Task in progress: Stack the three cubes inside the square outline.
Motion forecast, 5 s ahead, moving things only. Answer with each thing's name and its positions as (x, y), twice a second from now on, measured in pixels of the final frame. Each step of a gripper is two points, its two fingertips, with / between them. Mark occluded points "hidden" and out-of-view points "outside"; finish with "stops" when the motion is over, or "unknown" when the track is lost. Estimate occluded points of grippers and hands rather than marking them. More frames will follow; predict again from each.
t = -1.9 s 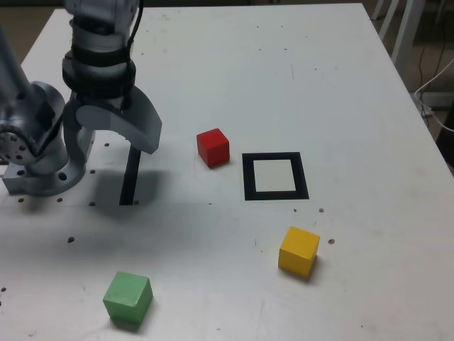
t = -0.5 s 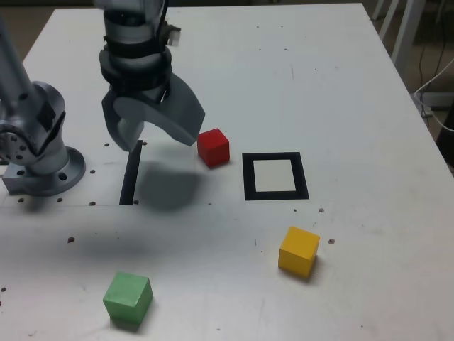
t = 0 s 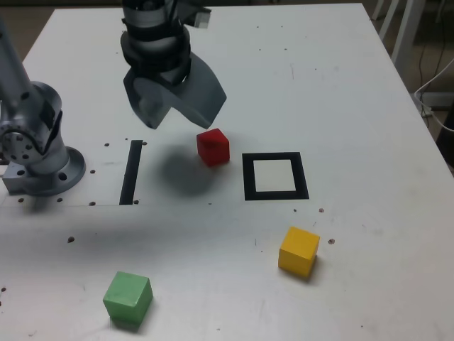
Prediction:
red cube: (213, 148) (213, 148) (213, 148) (213, 148) (213, 148) (213, 148) (214, 149) (215, 150) (216, 151) (240, 158) (260, 163)
gripper: (219, 139)/(163, 120) (221, 143)/(174, 115) (236, 147)/(191, 117) (244, 155)/(199, 125) (243, 162)/(200, 134) (228, 166)/(201, 148) (211, 158)/(200, 150) (208, 155)/(199, 149) (219, 162)/(209, 157) (248, 168)/(235, 166) (269, 173)/(256, 172)

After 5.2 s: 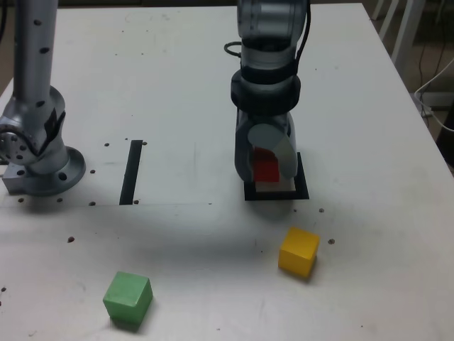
red cube: (266, 164) (273, 169) (276, 170) (276, 170) (276, 170) (276, 170) hidden hidden hidden hidden hidden
yellow cube: (299, 251) (299, 251) (299, 251) (299, 251) (299, 251) (299, 251) (299, 251) (299, 251) (299, 251) (299, 251) (292, 241)
gripper: (271, 175)/(258, 174) (309, 180)/(265, 178) (318, 183)/(256, 180) (312, 176)/(248, 171) (308, 197)/(239, 183) (307, 233)/(237, 210) (322, 266)/(251, 235) (341, 287)/(269, 253) (323, 282)/(273, 258) (287, 263)/(274, 257) (286, 264)/(273, 258)

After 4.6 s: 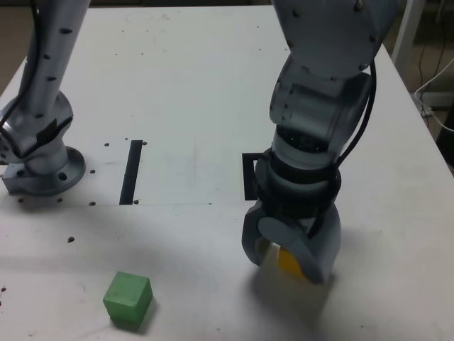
yellow cube: (299, 251) (291, 239) (283, 217) (275, 170) (267, 140) (272, 140) (276, 142) (276, 144) (275, 146) stops
gripper: (287, 264)/(273, 258) (287, 264)/(274, 258) (283, 236)/(269, 229) (278, 175)/(264, 171) (269, 153)/(255, 151) (276, 157)/(263, 155) (279, 155)/(267, 153) (278, 158)/(265, 156) (278, 161)/(265, 158) (325, 170)/(260, 157) (310, 155)/(243, 144)

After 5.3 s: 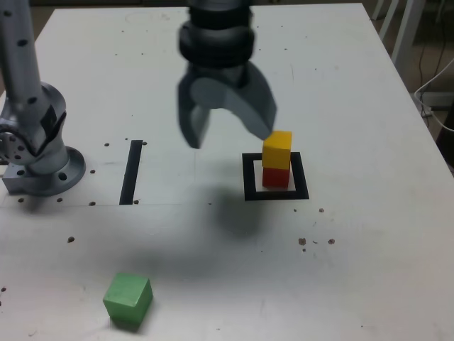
green cube: (128, 298) (128, 298) (128, 298) (128, 298) (128, 298) hidden hidden hidden hidden (207, 201) (236, 158)
gripper: (271, 152)/(203, 139) (186, 192)/(117, 169) (157, 239)/(83, 209) (154, 288)/(78, 256) (159, 324)/(84, 292) outside/(97, 316) (136, 331)/(122, 324) (135, 329)/(121, 322) (156, 289)/(142, 283) (206, 222)/(193, 218) (236, 180)/(222, 176)

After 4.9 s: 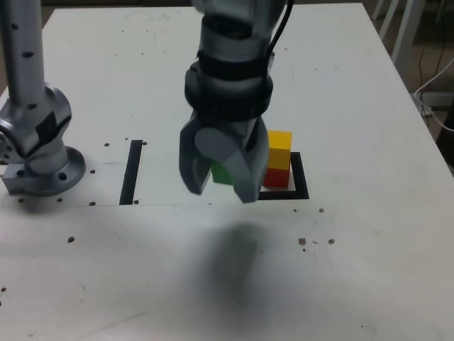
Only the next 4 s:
green cube: (229, 163) (256, 143) (275, 129) stops
gripper: (228, 191)/(214, 187) (260, 163)/(246, 160) (276, 153)/(262, 150) (275, 151)/(262, 148) (286, 157)/(261, 151) (320, 166)/(253, 148) (300, 129)/(231, 118) (226, 127)/(159, 116) (181, 147)/(116, 138)

